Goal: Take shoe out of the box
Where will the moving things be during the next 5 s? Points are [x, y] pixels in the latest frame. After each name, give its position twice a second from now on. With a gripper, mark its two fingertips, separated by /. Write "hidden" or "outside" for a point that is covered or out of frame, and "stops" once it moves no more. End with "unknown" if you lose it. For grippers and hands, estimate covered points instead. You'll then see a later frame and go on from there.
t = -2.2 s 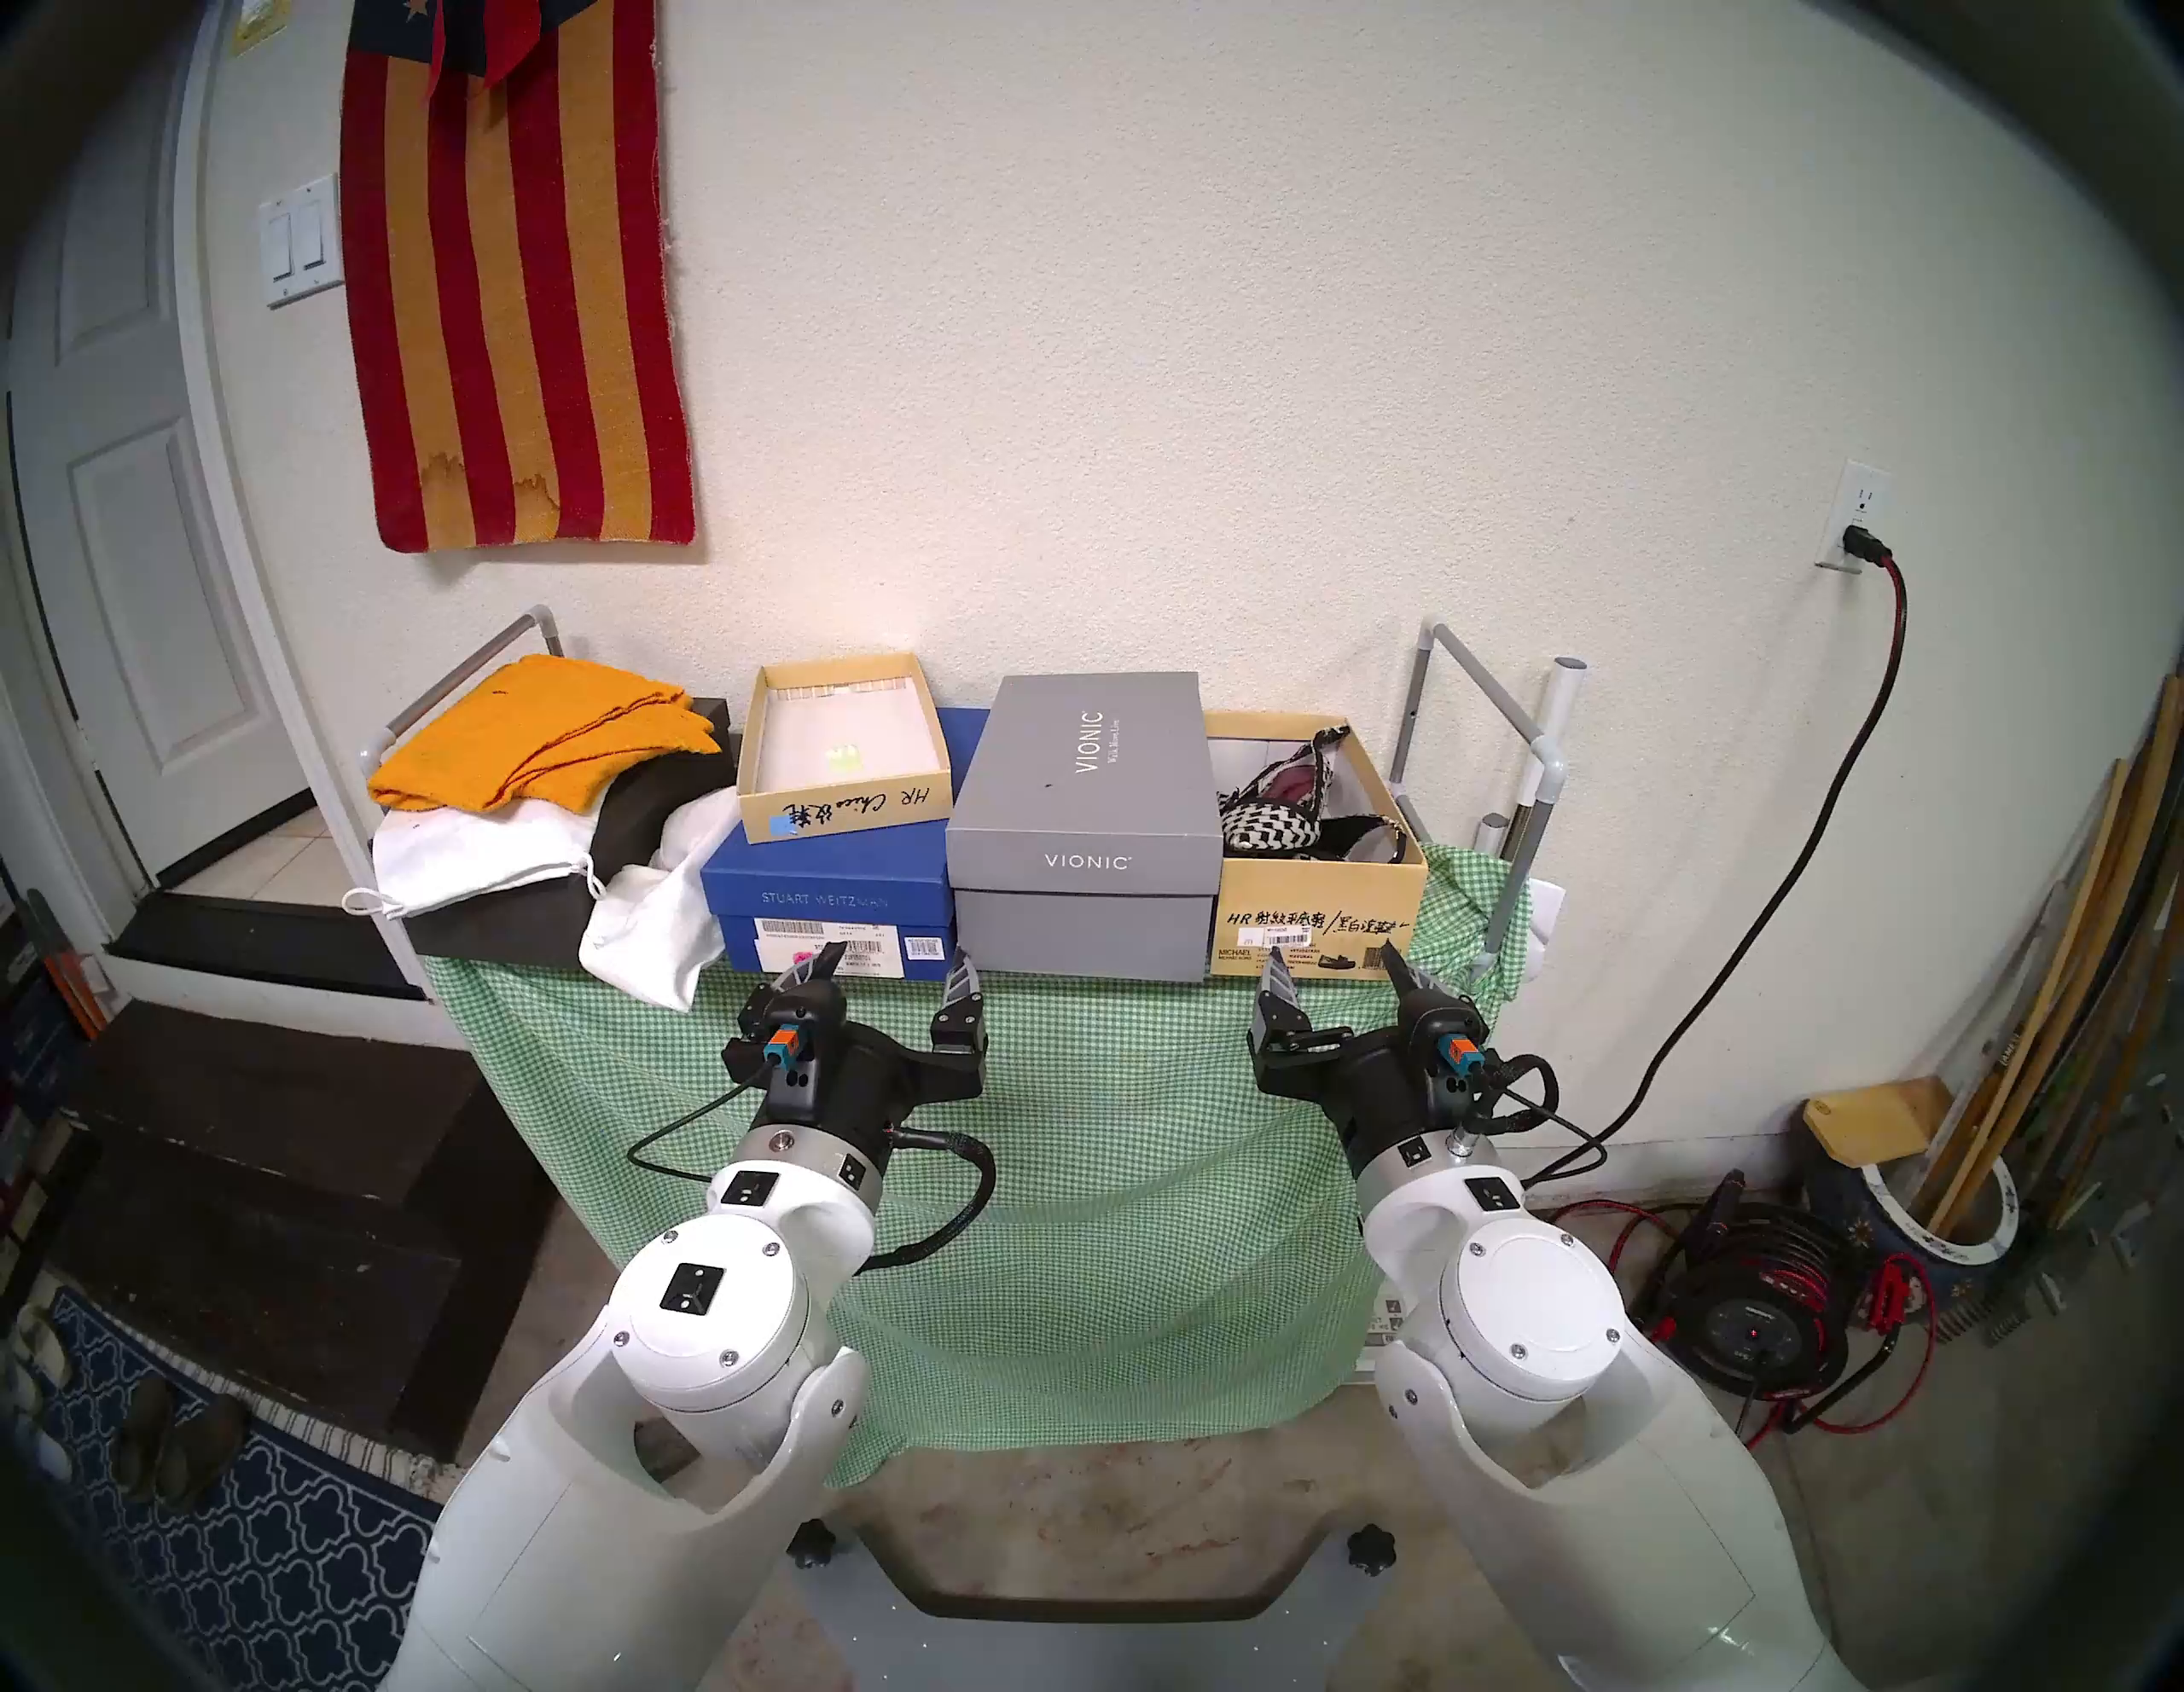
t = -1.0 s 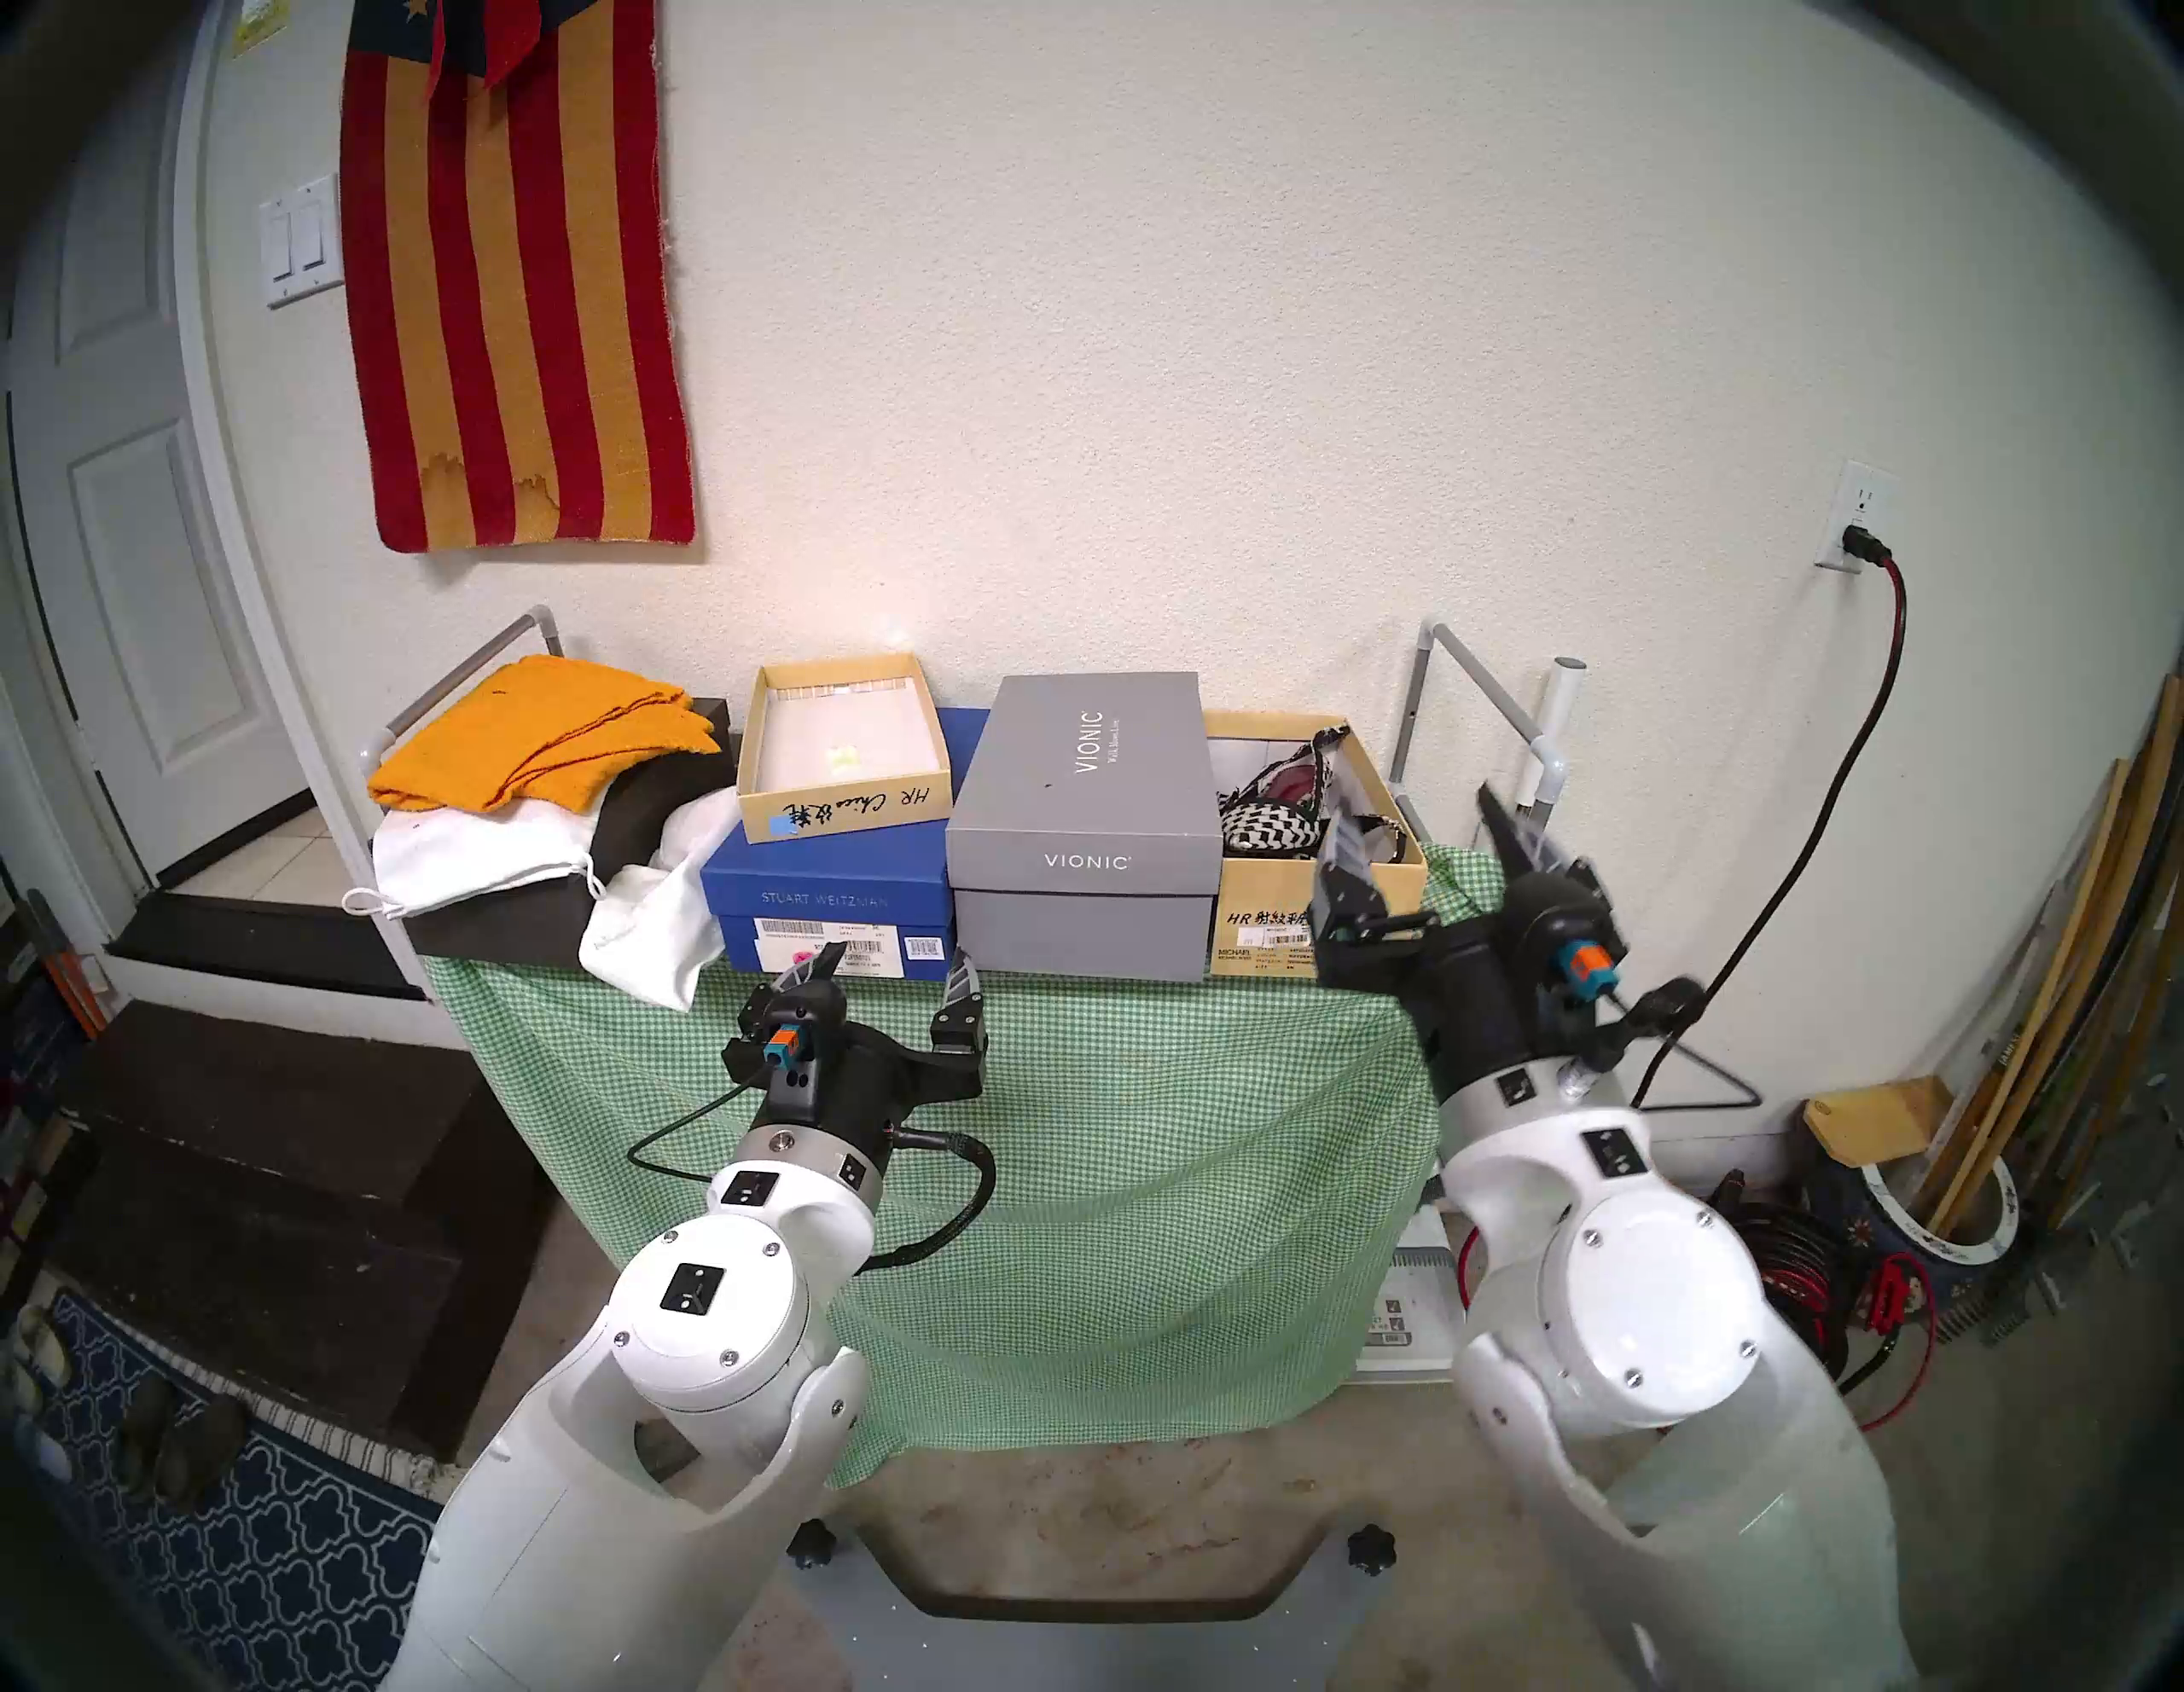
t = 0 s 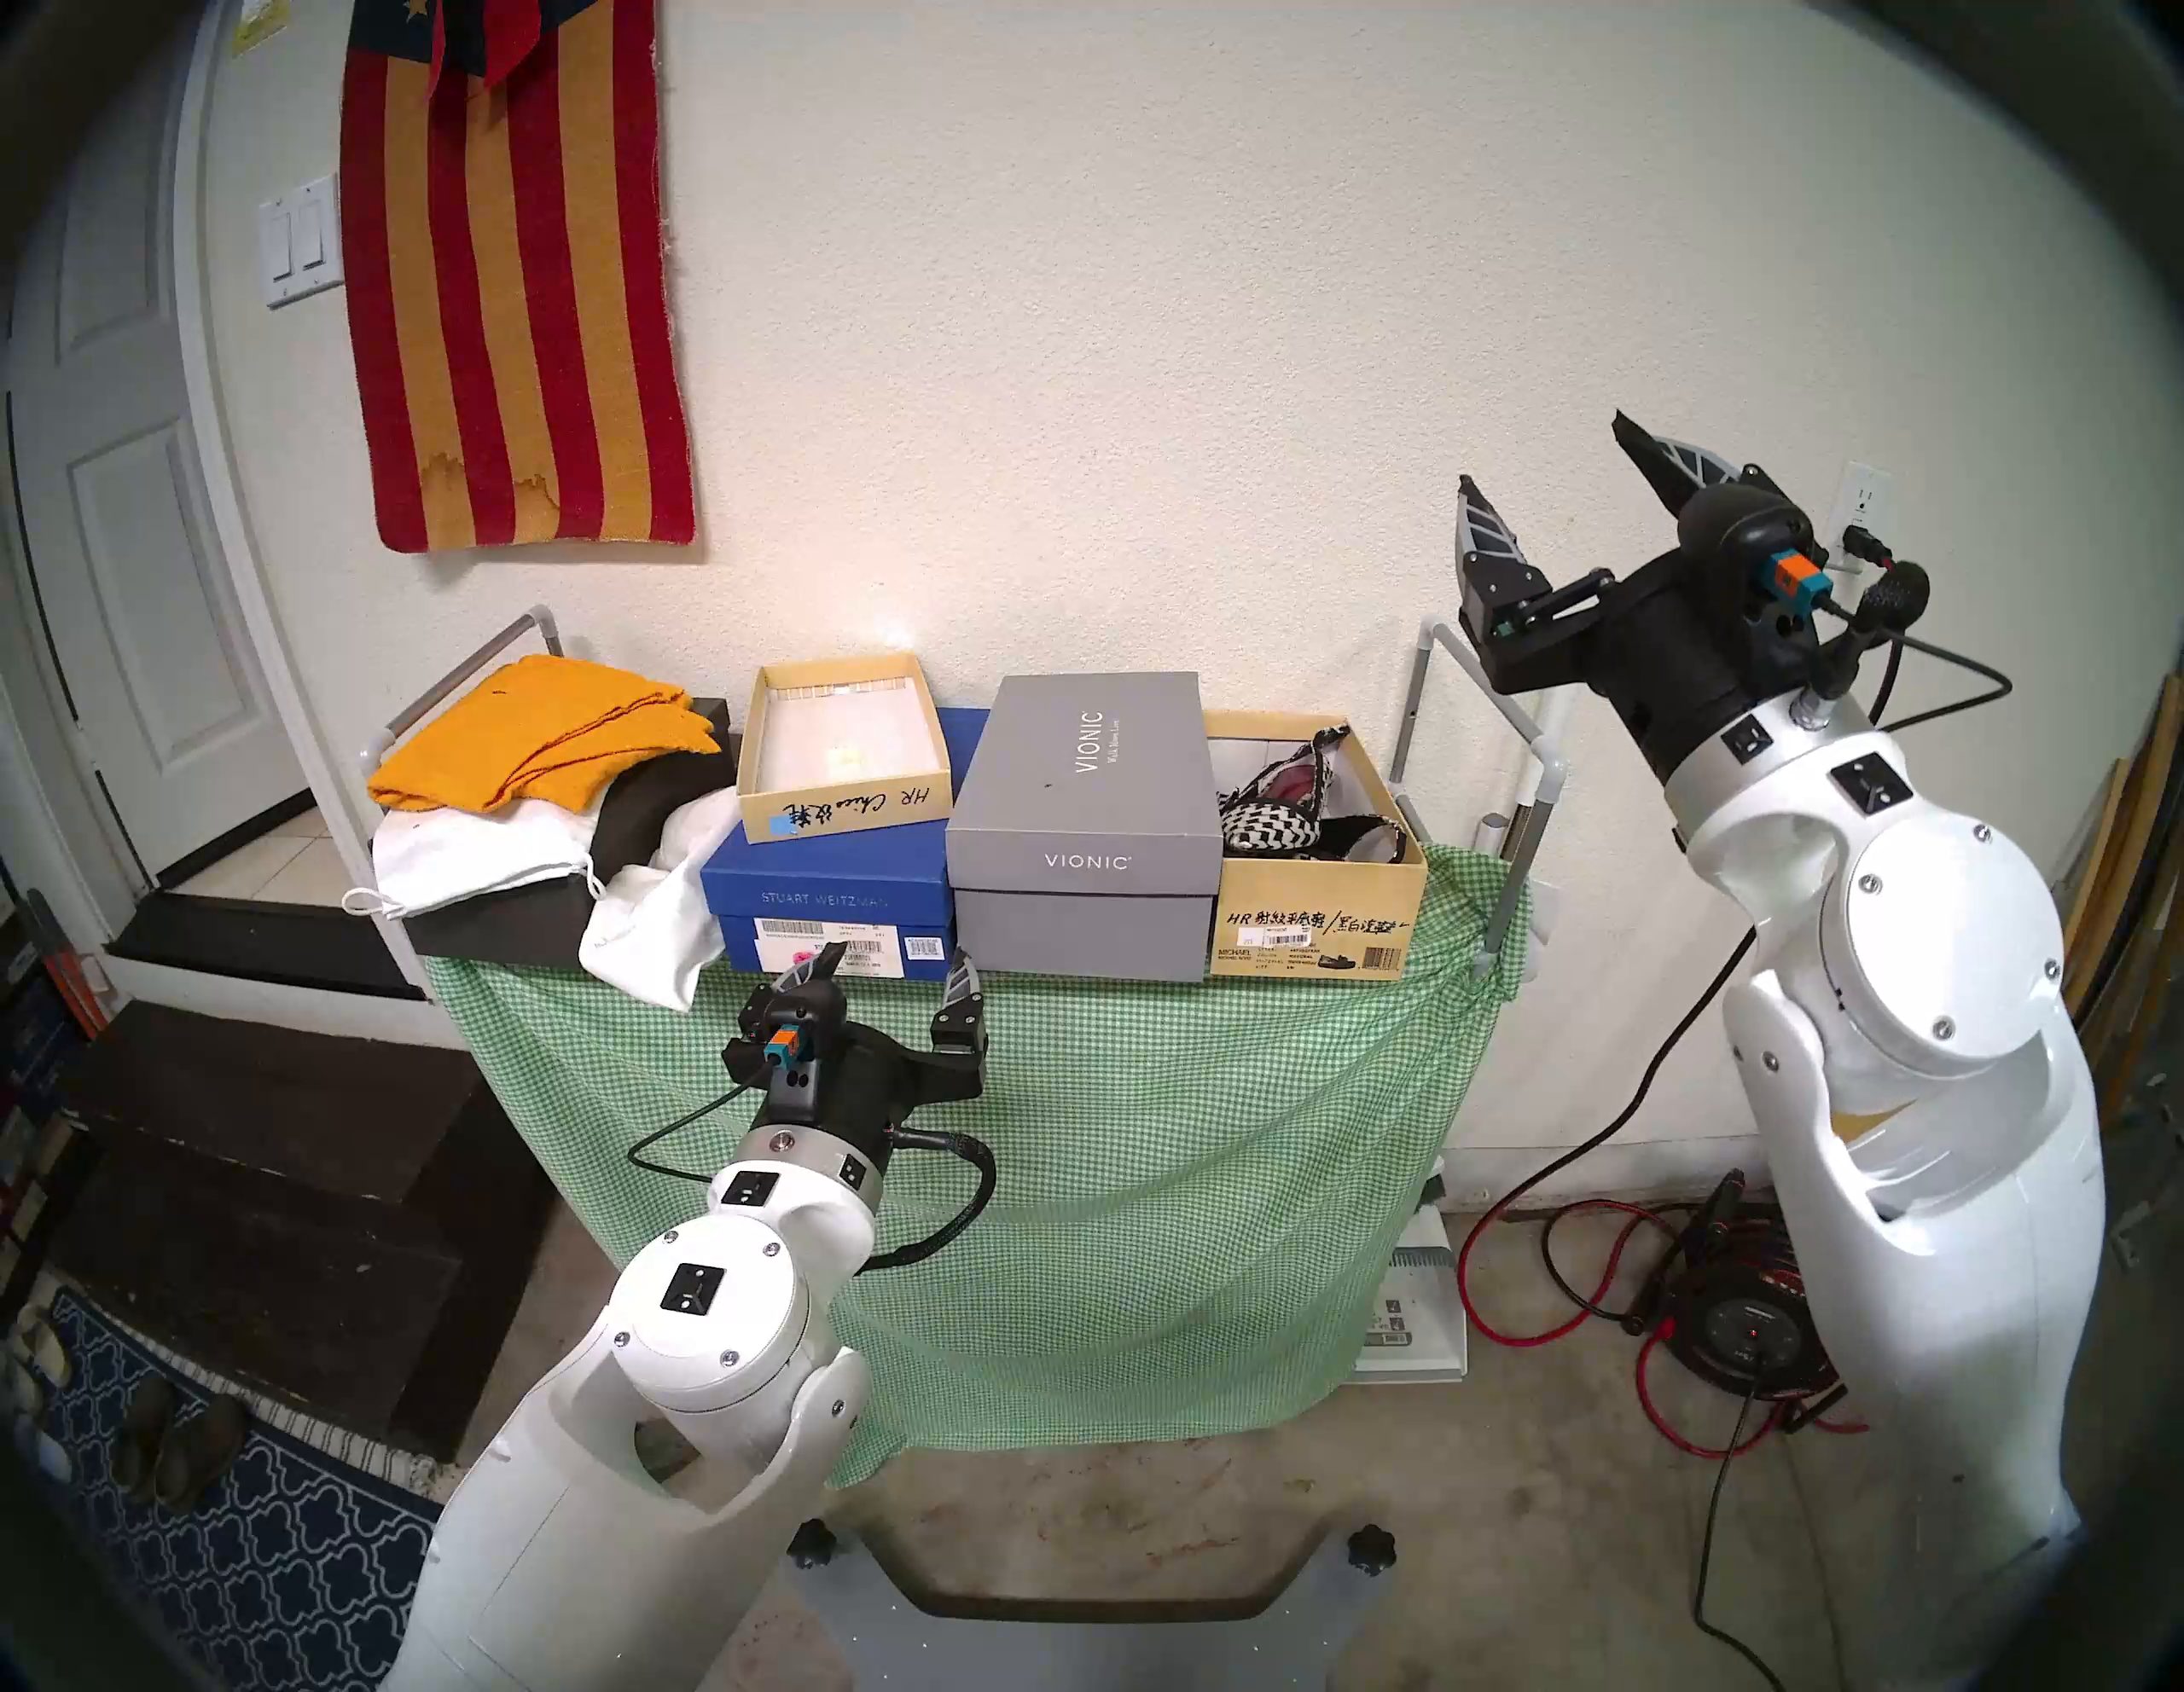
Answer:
robot's right gripper: [1629, 437]/[1474, 485] [1594, 379]/[1451, 438] [1535, 364]/[1406, 425] [1465, 420]/[1354, 469] [1396, 501]/[1298, 539] [1324, 571]/[1237, 605] [1332, 621]/[1251, 652] [1316, 608]/[1237, 643] [1307, 602]/[1230, 639] [1305, 633]/[1229, 670] [1296, 656]/[1221, 690]

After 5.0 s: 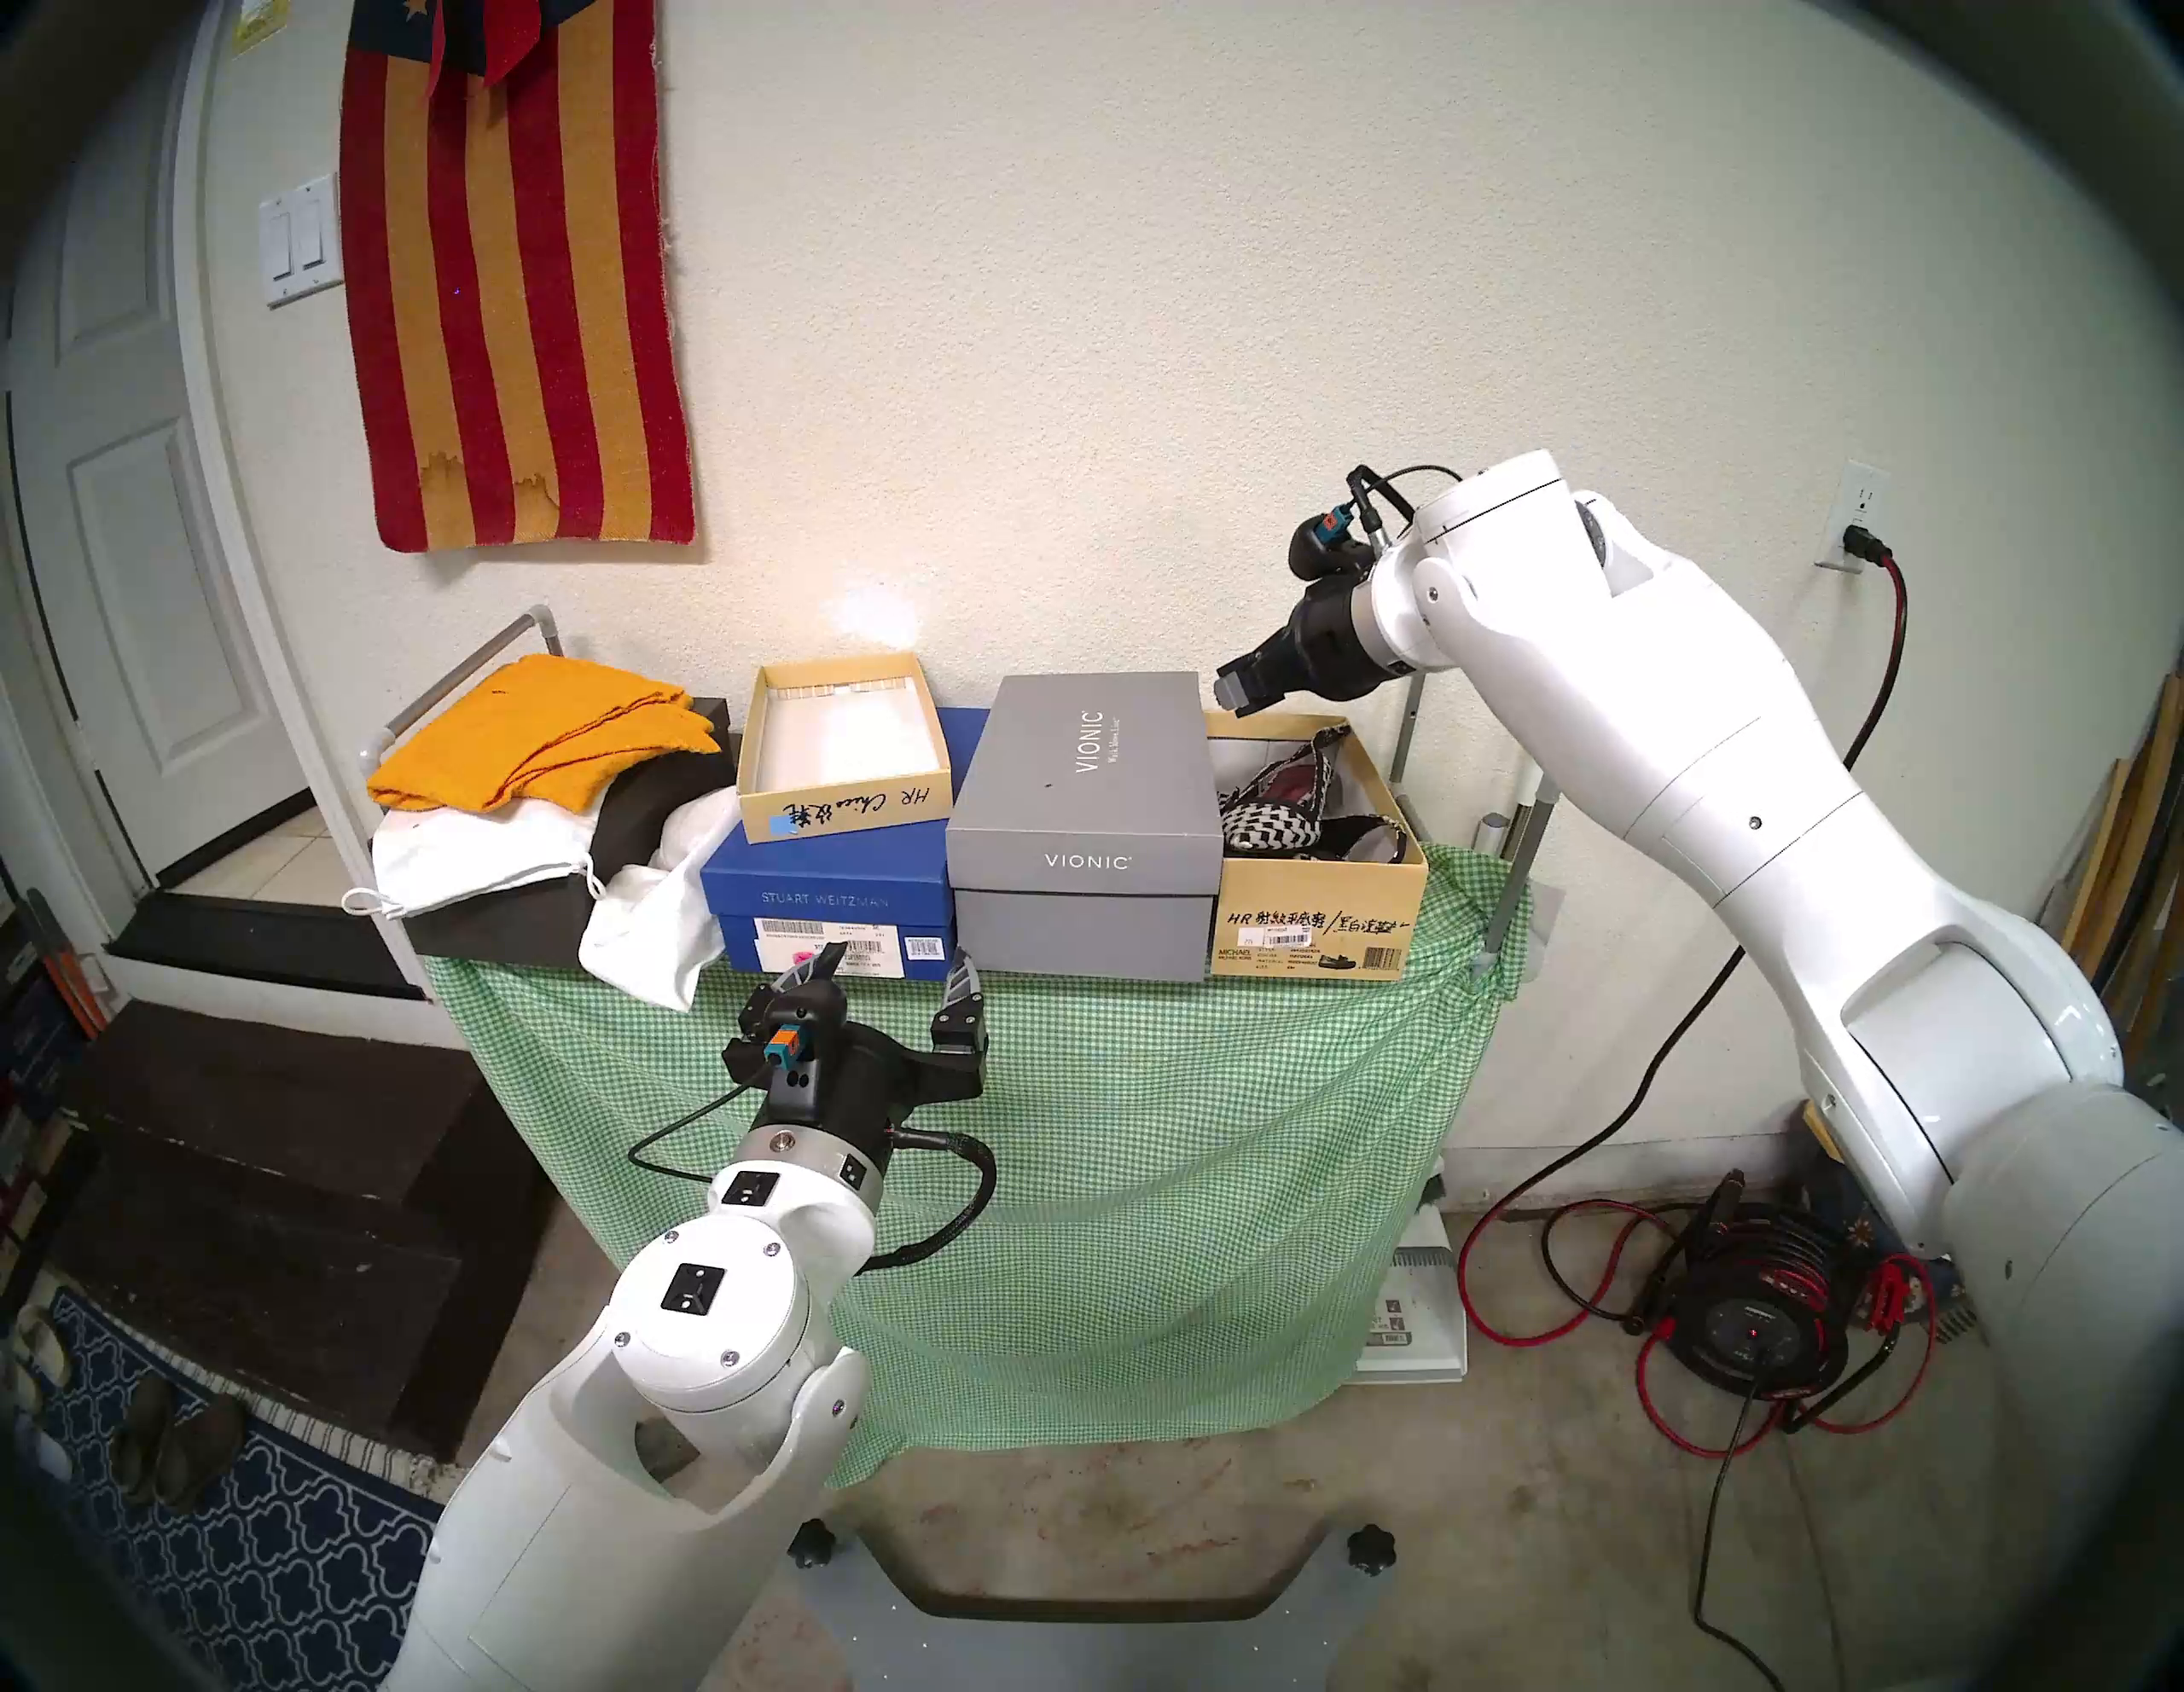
houndstooth high-heel shoe: [1280, 798] [1280, 798] [1296, 813] [1304, 826] stops
houndstooth high-heel shoe: [1338, 839] [1338, 839] [1365, 842] [1382, 855] stops
open tan shoebox: [1314, 853] [1314, 853] [1330, 855] [1343, 870] stops
robot's right gripper: [1296, 656]/[1221, 690] [1286, 743]/[1216, 780] [1301, 783]/[1235, 823] [1268, 835]/[1265, 837] [1269, 838]/[1266, 840] [1268, 831]/[1266, 833] [1304, 799]/[1301, 800] [1384, 723]/[1306, 761] [1381, 780]/[1302, 801] [1351, 789]/[1271, 801] [1329, 813]/[1299, 815]

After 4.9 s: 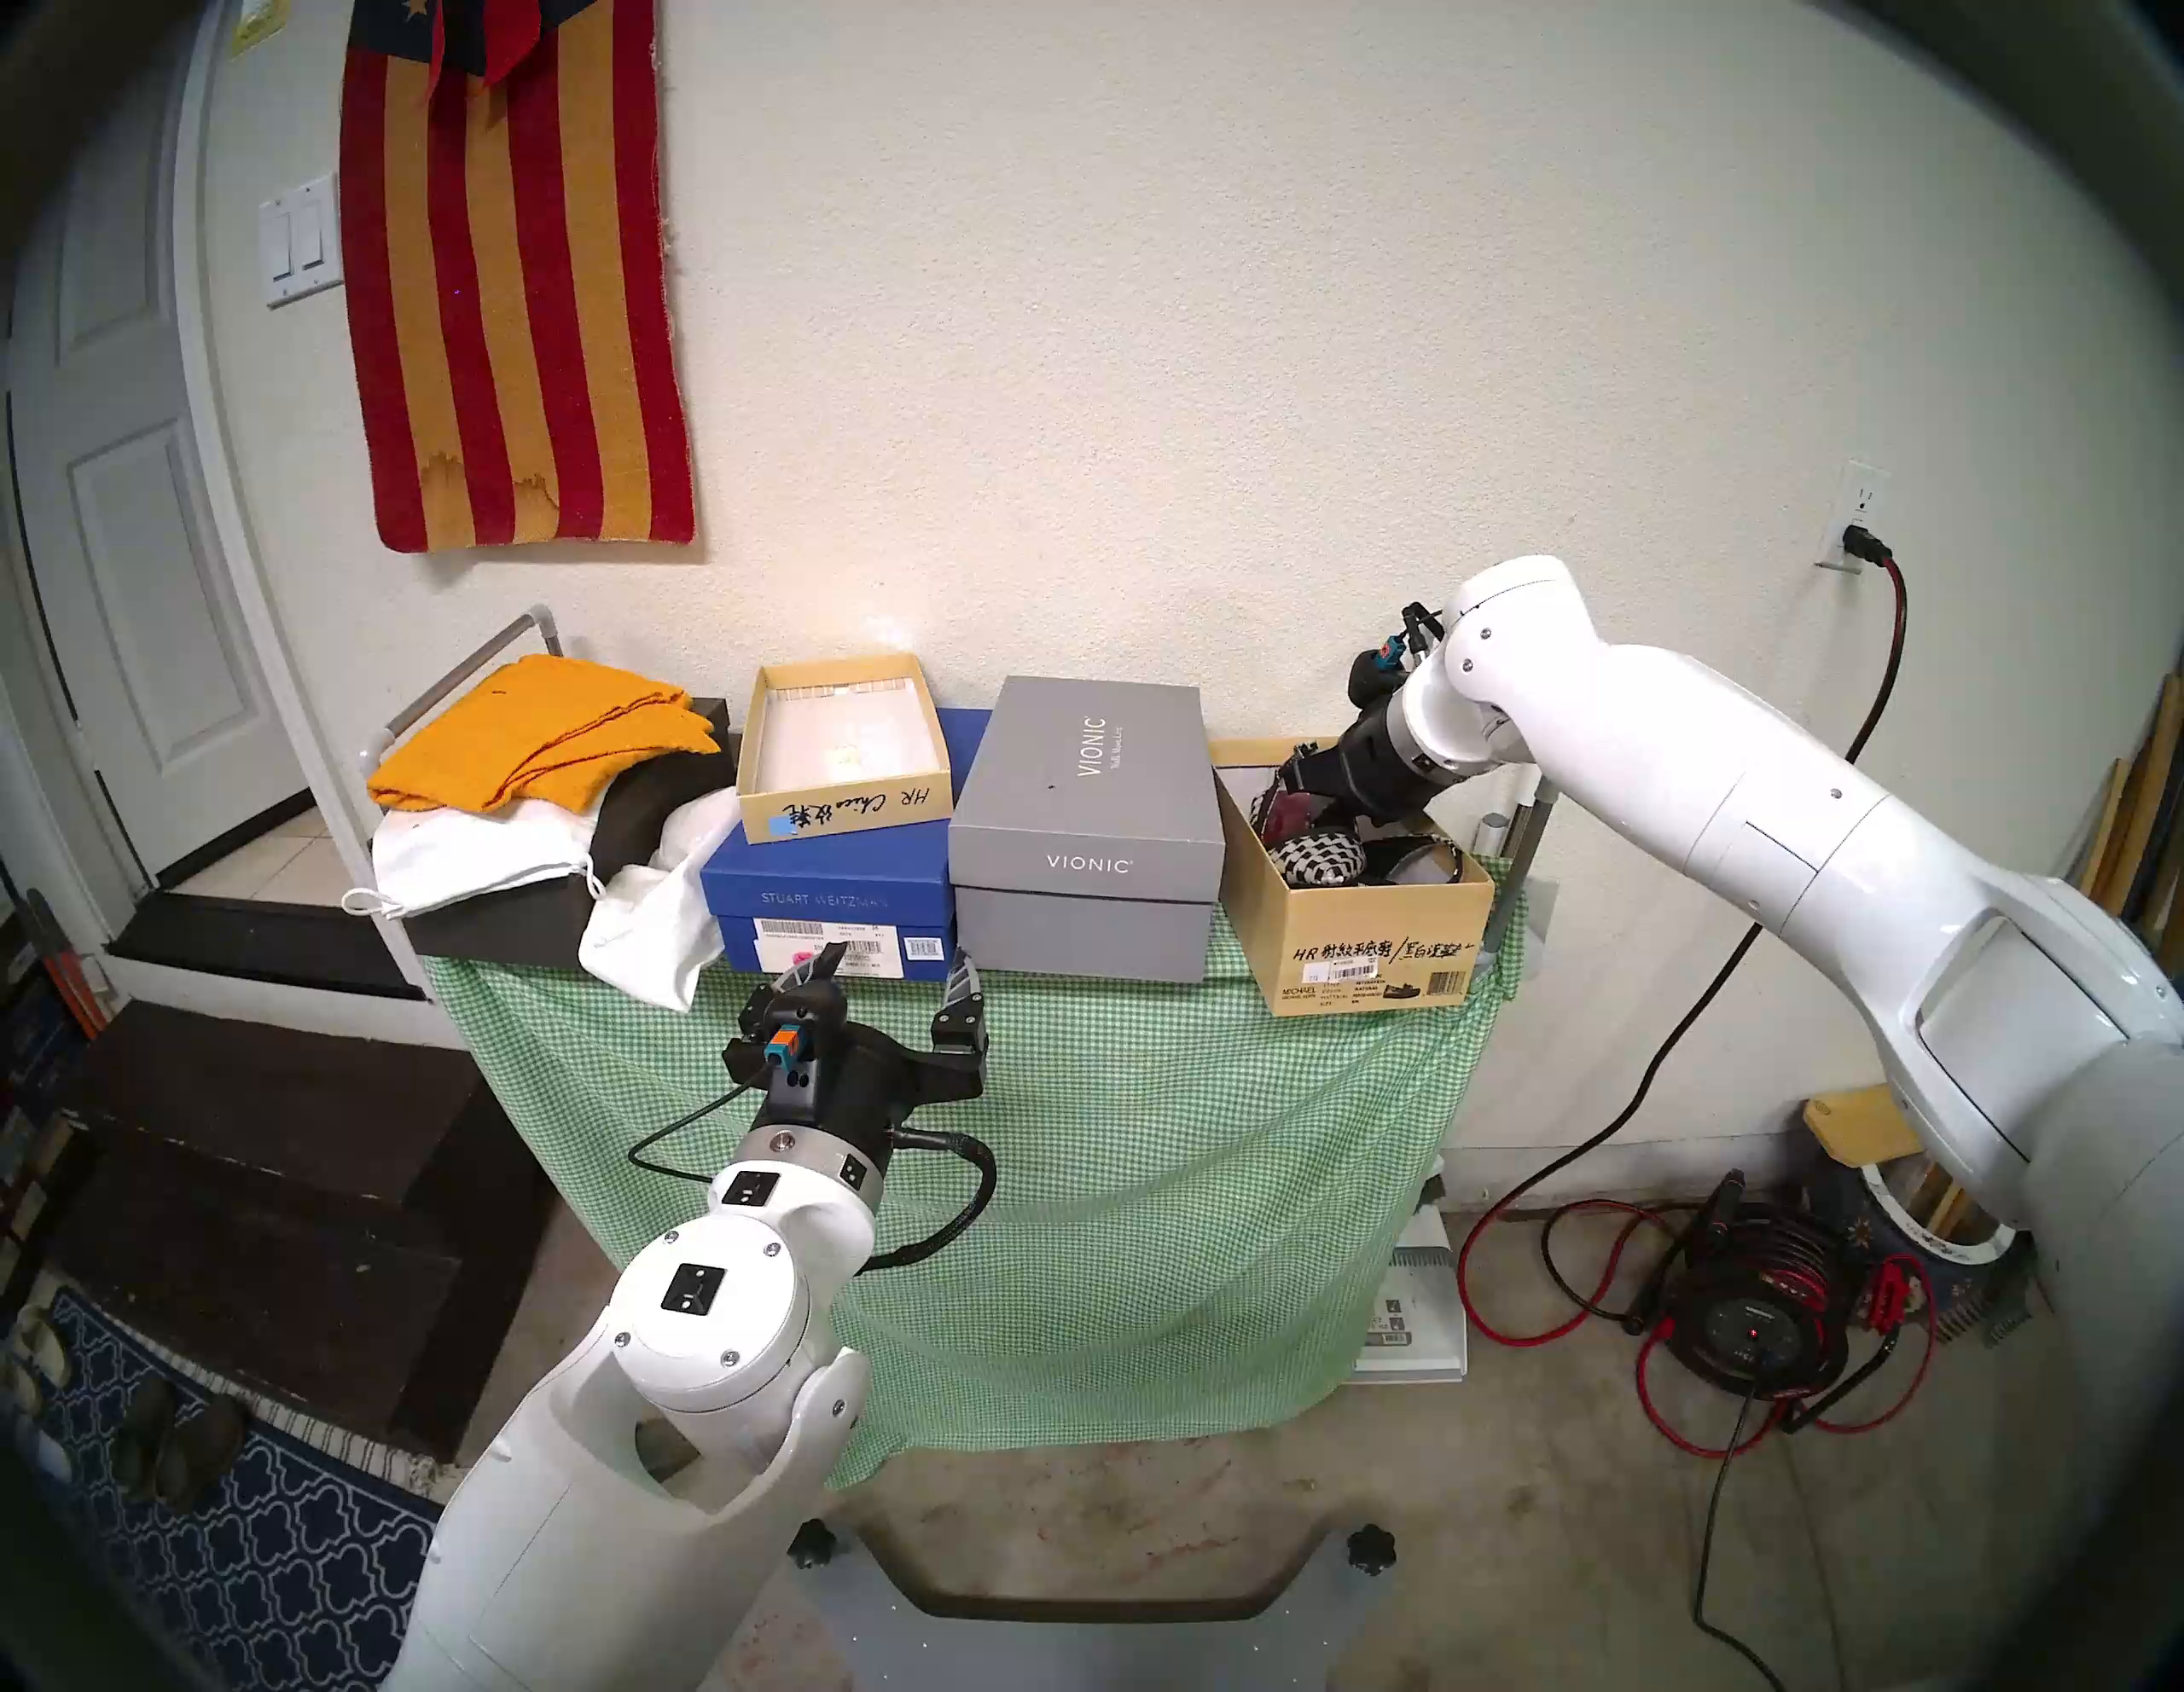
houndstooth high-heel shoe: [1304, 832] [1304, 826] [1293, 795] [1299, 781] [1292, 767] [1282, 753] [1269, 723] [1226, 711] [1177, 705] [1113, 696] [1078, 716]
houndstooth high-heel shoe: [1392, 866] [1386, 863] [1362, 870] [1347, 861] stops
robot's right gripper: [1337, 814]/[1289, 818] [1312, 808]/[1309, 808] [1292, 753]/[1289, 753] [1299, 724]/[1296, 725] [1305, 791]/[1301, 790] [1270, 712]/[1266, 712] [1259, 682]/[1256, 682] [1235, 643]/[1231, 643] [1184, 662]/[1180, 662] [1124, 654]/[1120, 654] [1074, 678]/[1070, 678]

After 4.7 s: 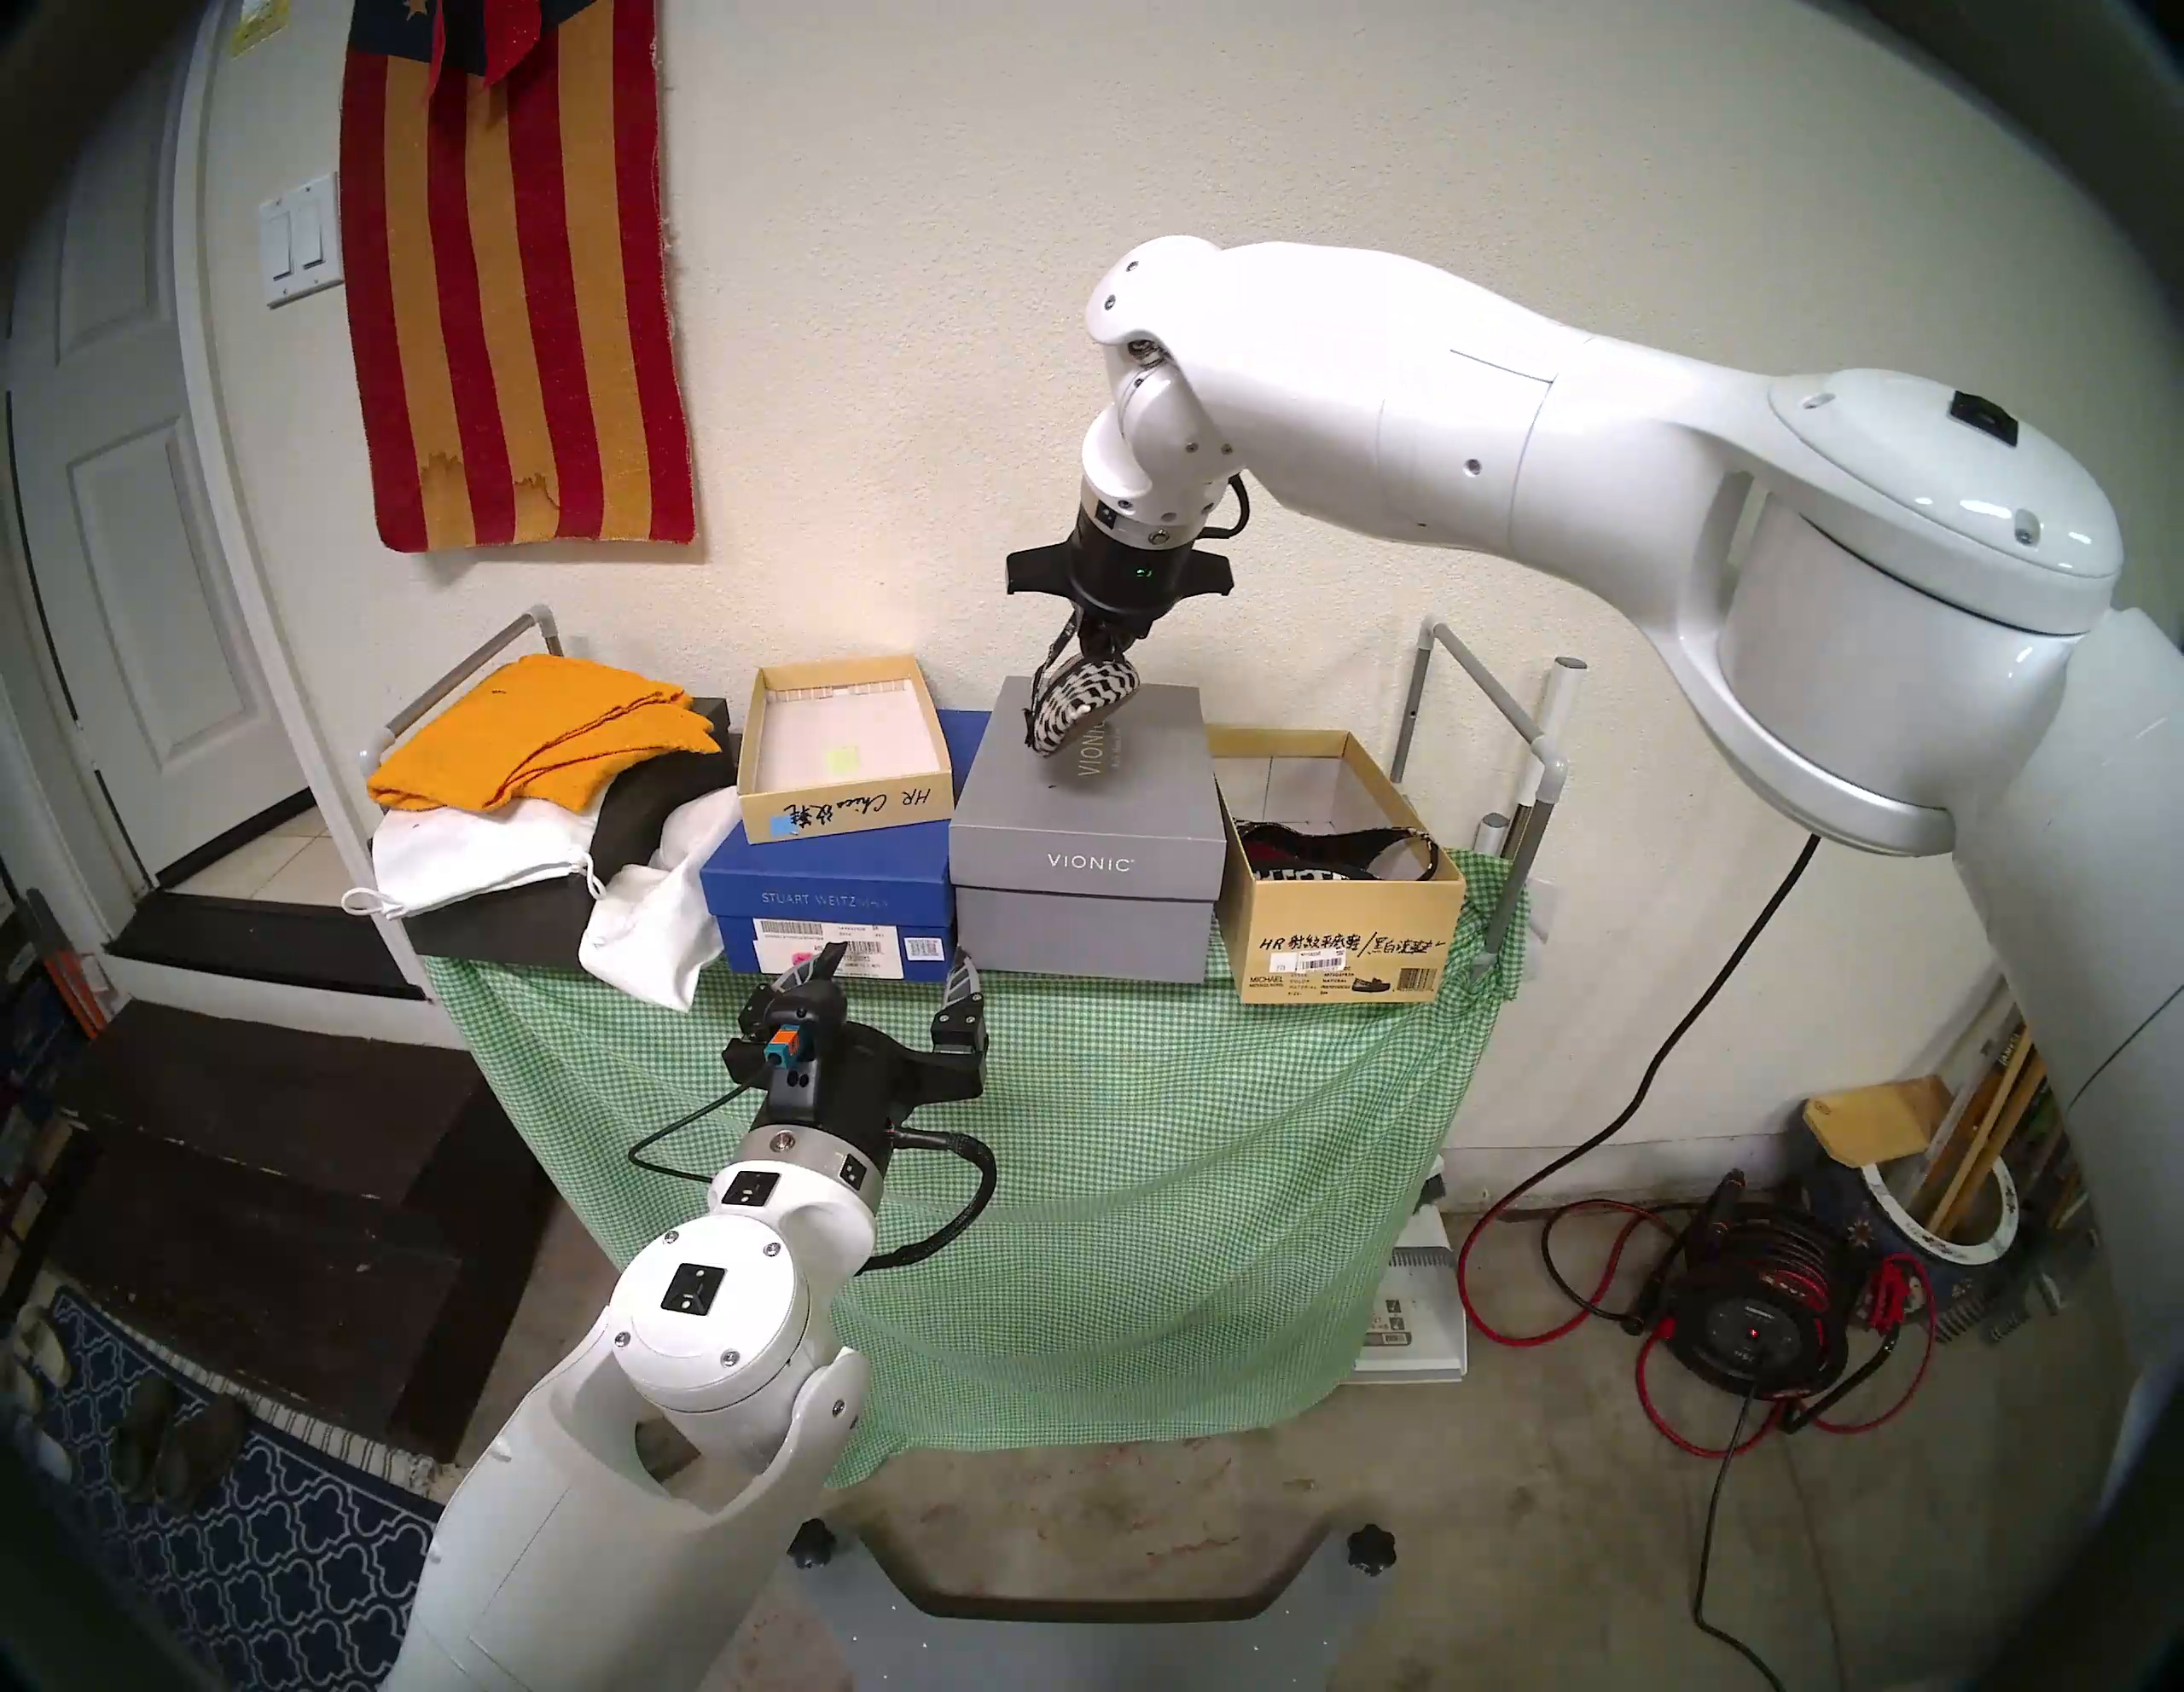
houndstooth high-heel shoe: [1078, 699] [1078, 727] [1073, 734] [1068, 742] [1054, 747] [1031, 749] stops
robot's right gripper: [1093, 654]/[1089, 654] [1082, 687]/[1078, 687] [1118, 716]/[1114, 715] [1107, 715]/[1103, 714] [1078, 714]/[1074, 714] [1059, 728]/[1054, 728] [1096, 747]/[1006, 745] [1103, 754]/[1010, 760] [1116, 734]/[1020, 746] [1146, 683]/[1046, 694] [1296, 678]/[1194, 688]

